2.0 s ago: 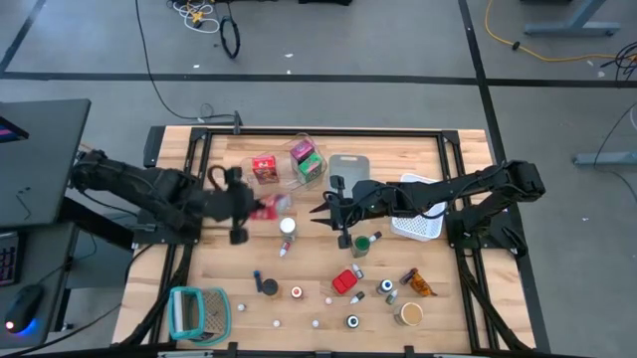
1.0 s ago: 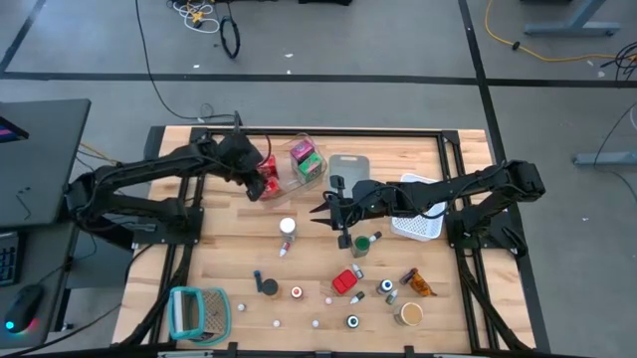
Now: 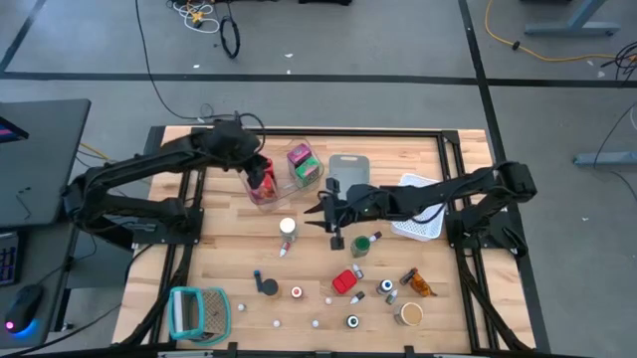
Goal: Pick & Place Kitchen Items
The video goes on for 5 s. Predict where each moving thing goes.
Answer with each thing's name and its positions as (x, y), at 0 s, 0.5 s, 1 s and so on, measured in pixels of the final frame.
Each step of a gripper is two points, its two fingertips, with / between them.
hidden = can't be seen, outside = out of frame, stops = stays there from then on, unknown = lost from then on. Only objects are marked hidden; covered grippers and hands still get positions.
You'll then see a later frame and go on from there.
robot's left gripper: (268, 160)/(271, 165) (267, 157)/(268, 161) (274, 169)/(275, 173) (275, 169)/(275, 172) (275, 169)/(275, 173) (275, 169)/(275, 173) (274, 181)/(274, 184) (279, 213)/(279, 214) (279, 206)/(279, 207) stops
robot's right gripper: (306, 223)/(305, 214) (290, 236)/(291, 221) (283, 231)/(286, 213) (285, 233)/(288, 215) (284, 231)/(288, 214) (280, 229)/(283, 210) (281, 237)/(281, 218) (302, 235)/(303, 214) (348, 254)/(351, 233) (359, 252)/(364, 233) (358, 251)/(362, 237)

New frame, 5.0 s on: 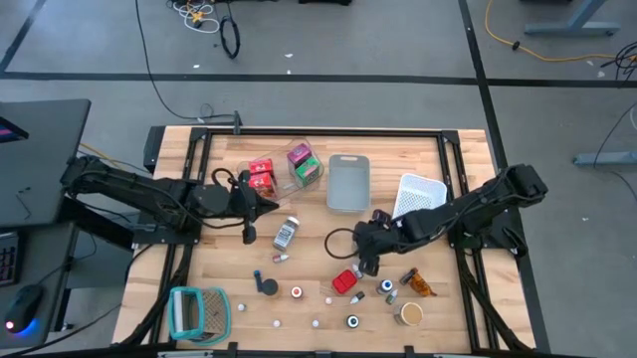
green-capped spice jar: hidden hidden (353, 223) (354, 184) (358, 169) stops
robot's left gripper: (279, 206)/(279, 207) (279, 206)/(279, 206) (279, 206)/(279, 206) (279, 206)/(279, 206) (279, 206)/(279, 207) (279, 206)/(279, 207) (279, 206)/(279, 207) (279, 206)/(279, 206) (278, 211)/(279, 212) (286, 213)/(286, 222) (302, 217)/(303, 228)
robot's right gripper: (358, 251)/(362, 237) (352, 252)/(356, 239) (347, 226)/(353, 213) (344, 183)/(352, 172) (350, 177)/(356, 165) (357, 172)/(362, 160) (357, 173)/(363, 160) (358, 168)/(365, 155) (340, 188)/(341, 175) (339, 236)/(335, 223) (348, 249)/(344, 238)

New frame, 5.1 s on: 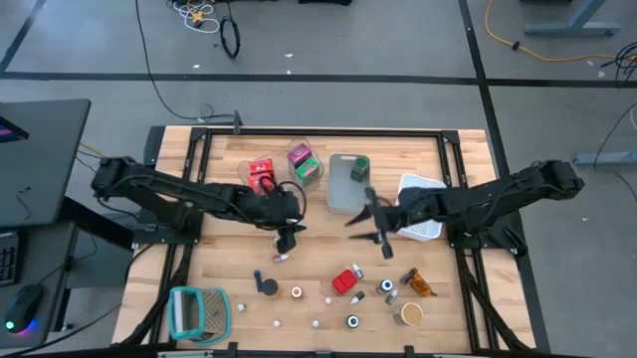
red tea box: (262, 187) (262, 187) (261, 187) (258, 185) (254, 178) (249, 176) (247, 175) (244, 174) stops
red tea box: (261, 172) (261, 172) (260, 172) (258, 172) (255, 164) (253, 163) (251, 161) (249, 160) stops
clear plastic bin: (282, 174) (282, 174) (280, 174) (277, 174) (272, 168) (269, 167) (267, 165) (266, 163) stops
magenta tea box: (300, 158) (300, 158) (299, 160) (297, 161) (294, 156) (290, 155) (289, 153) stops
green tea box: (308, 171) (308, 171) (307, 173) (304, 175) (300, 170) (295, 169) (294, 167) stops
robot's left gripper: (303, 220)/(306, 229) (298, 216)/(302, 225) (292, 216)/(300, 227) (285, 213)/(294, 223) (280, 198)/(290, 208) (283, 209)/(294, 215) (274, 192)/(285, 200) (283, 178)/(295, 186) (282, 202)/(295, 209) (284, 211)/(297, 215) (280, 215)/(292, 221)

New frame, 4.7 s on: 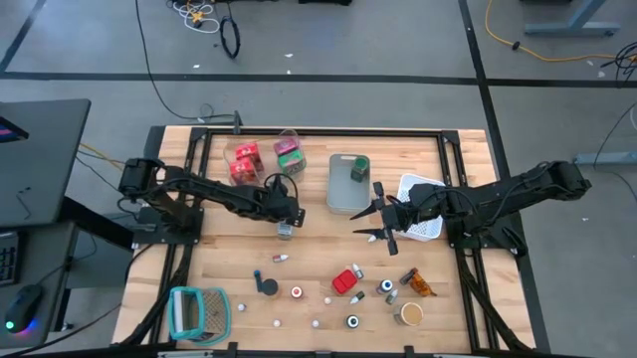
white-capped spice jar: (286, 224) (281, 229) (274, 233) (278, 232) (304, 224) (328, 218) (338, 218) (339, 218) (339, 218) (339, 216) (342, 208)
robot's left gripper: (281, 211)/(294, 214) (281, 219)/(291, 229) (283, 219)/(289, 232) (280, 227)/(286, 240) (288, 222)/(294, 233) (318, 209)/(320, 217) (314, 202)/(315, 209) (291, 178)/(293, 186) (292, 177)/(294, 184) (291, 171)/(293, 179) (291, 169)/(294, 176)
robot's right gripper: (353, 232)/(351, 219) (353, 232)/(351, 220) (353, 232)/(351, 219) (353, 231)/(351, 219) (352, 228)/(350, 216) (349, 195)/(353, 184) (344, 198)/(348, 187) (336, 217)/(338, 203) (333, 222)/(338, 204) (334, 220)/(338, 208) (330, 213)/(335, 200)

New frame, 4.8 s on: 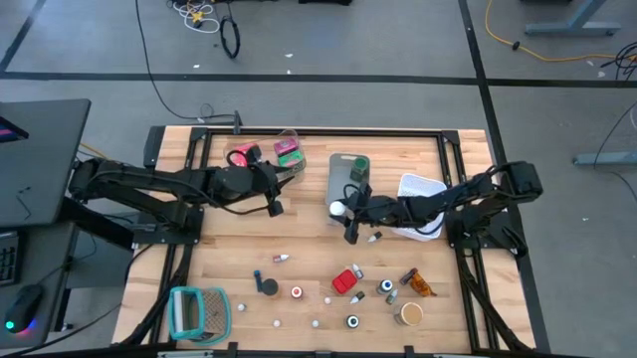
white-capped spice jar: (337, 213) (349, 201) (360, 188) (362, 184) stops
robot's left gripper: (291, 169)/(294, 176) (291, 169)/(294, 177) (291, 170)/(294, 177) (291, 170)/(294, 177) (292, 171)/(295, 178) (295, 181)/(298, 188) (295, 190)/(297, 198) (293, 189)/(295, 197) (294, 183)/(297, 191) (292, 175)/(295, 182) (290, 171)/(293, 178)
robot's right gripper: (330, 216)/(335, 203) (340, 189)/(348, 178) (356, 185)/(368, 177) (355, 180)/(367, 173) (352, 175)/(366, 168) (329, 197)/(336, 181) (329, 231)/(327, 211) (327, 264)/(321, 248) (333, 287)/(326, 267) (343, 297)/(335, 276) (347, 297)/(337, 277)

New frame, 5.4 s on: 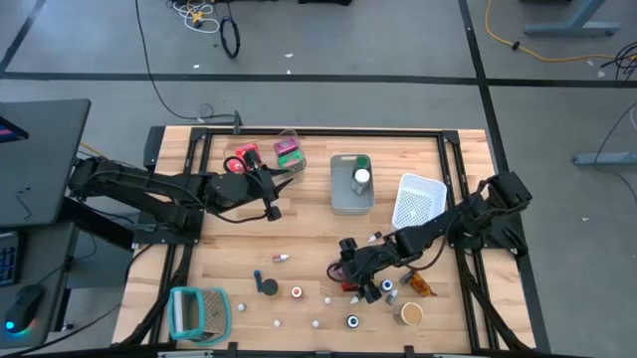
red spice tin: (346, 278) (346, 275) (345, 270) (345, 266) (345, 266) (345, 266) (345, 265) (345, 264) (344, 262) (343, 259) hidden
robot's right gripper: (344, 290)/(335, 270) (340, 283)/(333, 262) (339, 271)/(345, 255) (336, 252)/(343, 234) (336, 256)/(345, 240) (339, 262)/(350, 244) (341, 268)/(355, 251) (337, 272)/(350, 254) (347, 278)/(358, 260) (346, 272)/(352, 260) (337, 244)/(343, 230)

